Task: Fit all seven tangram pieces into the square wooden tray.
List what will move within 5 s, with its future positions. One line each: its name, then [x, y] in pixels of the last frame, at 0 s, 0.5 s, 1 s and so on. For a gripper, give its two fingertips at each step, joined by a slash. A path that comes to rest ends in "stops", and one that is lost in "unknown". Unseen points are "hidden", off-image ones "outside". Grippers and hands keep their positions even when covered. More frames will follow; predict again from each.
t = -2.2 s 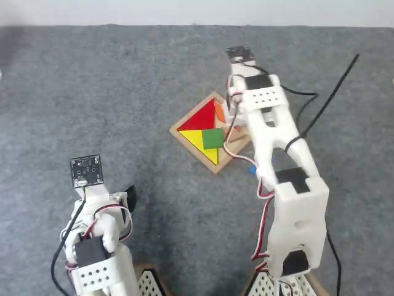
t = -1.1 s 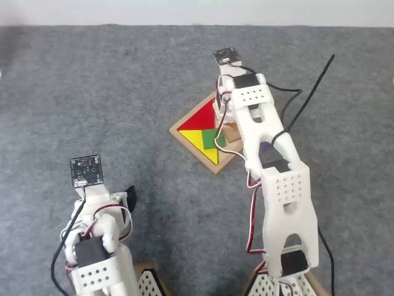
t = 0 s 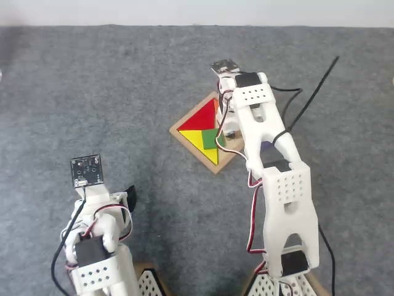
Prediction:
green square piece: [213, 138] [210, 139] [208, 140] [206, 142] [208, 143] hidden [209, 138] [223, 147] [221, 141] [224, 140] [233, 137]
orange parallelogram piece: [225, 113] [225, 113] [225, 112] [225, 112] [225, 112] [224, 112] [217, 111] hidden hidden hidden [217, 111]
right gripper: [230, 134]/[238, 131] [220, 125]/[227, 122] [209, 116]/[216, 113] [198, 139]/[205, 135] [200, 152]/[207, 147] [198, 151]/[204, 147] [197, 138]/[204, 134] [214, 154]/[222, 151] [211, 147]/[218, 144] [213, 145]/[220, 142] [227, 140]/[234, 138]

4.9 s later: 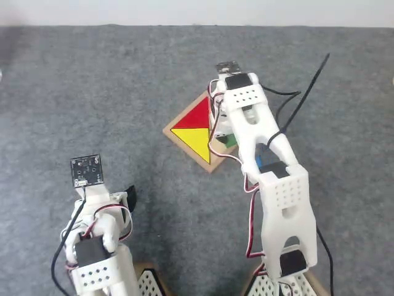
green square piece: [233, 137] [234, 136] [227, 136] [214, 143] [212, 147] [213, 145] [215, 138] [215, 138] [217, 138] stops
right gripper: [225, 142]/[232, 140] [234, 132]/[241, 130] [237, 134]/[244, 132] [226, 142]/[233, 139] [219, 143]/[227, 140] [217, 146]/[224, 143] [219, 139]/[226, 136] [214, 131]/[221, 129] [205, 142]/[212, 139] [211, 138]/[218, 136] [217, 134]/[224, 132]

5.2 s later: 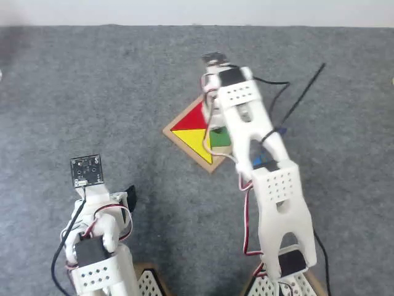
right gripper: [219, 133]/[227, 130] [238, 136]/[247, 134] [256, 139]/[268, 138] [261, 134]/[275, 137] [258, 124]/[275, 133] [264, 123]/[280, 135] [255, 130]/[275, 139] [253, 133]/[273, 142] [255, 133]/[276, 139] [256, 129]/[280, 132] [254, 128]/[277, 133]

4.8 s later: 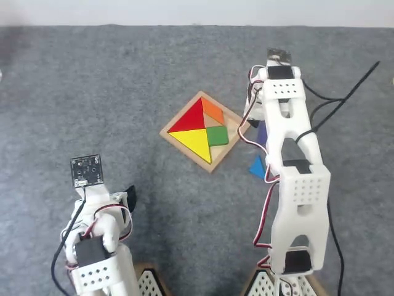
right gripper: [256, 127]/[280, 129] [252, 129]/[274, 139] [254, 126]/[274, 141] [262, 121]/[279, 136] [265, 123]/[279, 134] [262, 124]/[276, 132] [248, 129]/[268, 135] [250, 130]/[272, 136] [256, 129]/[277, 136] [257, 128]/[278, 134] [256, 127]/[277, 132]

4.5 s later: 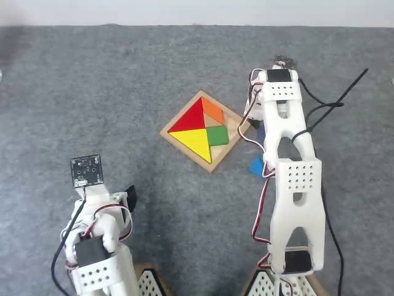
right gripper: [257, 128]/[278, 134] [256, 127]/[277, 132] [255, 125]/[277, 129] [254, 125]/[277, 127] [257, 127]/[279, 130] [256, 129]/[278, 132] [254, 132]/[276, 135] [257, 131]/[278, 134] [246, 125]/[267, 121] [243, 122]/[264, 117] [247, 122]/[268, 119]

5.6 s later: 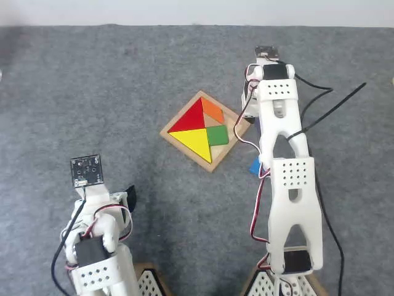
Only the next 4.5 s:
purple triangle piece: [265, 126] [266, 126] [266, 126] hidden [222, 113] [223, 126] [218, 128] [217, 128] [214, 130] [209, 133]
right gripper: [253, 123]/[274, 122] [255, 125]/[273, 124] [254, 125]/[272, 124] [238, 128]/[252, 120] [225, 121]/[230, 108] [227, 130]/[223, 117] [222, 124]/[221, 107] [212, 112]/[227, 105] [204, 113]/[224, 111] [198, 117]/[218, 118]

